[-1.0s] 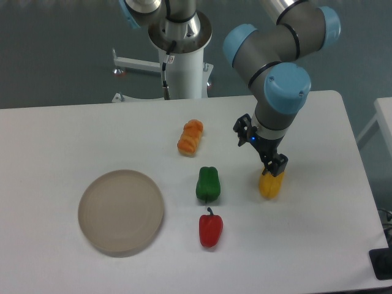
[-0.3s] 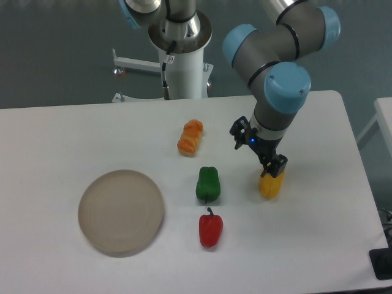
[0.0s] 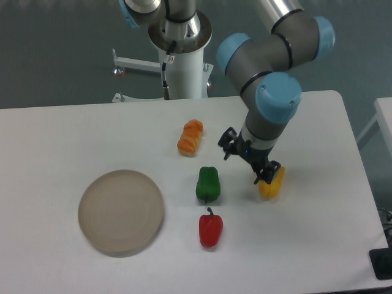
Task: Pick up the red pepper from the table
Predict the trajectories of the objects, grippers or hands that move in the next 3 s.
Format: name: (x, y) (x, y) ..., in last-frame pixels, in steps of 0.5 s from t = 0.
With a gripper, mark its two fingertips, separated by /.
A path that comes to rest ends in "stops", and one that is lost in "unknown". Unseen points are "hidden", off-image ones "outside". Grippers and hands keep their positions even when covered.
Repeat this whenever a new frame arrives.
red pepper: (211, 230) (211, 230) (211, 230) (211, 230) (211, 230) (211, 228) (224, 221)
gripper: (257, 179)/(229, 157) (242, 199)/(208, 189) (238, 219)/(204, 214) (229, 229)/(196, 224) (224, 231)/(192, 226) (215, 229)/(203, 228) (247, 209)/(234, 208)

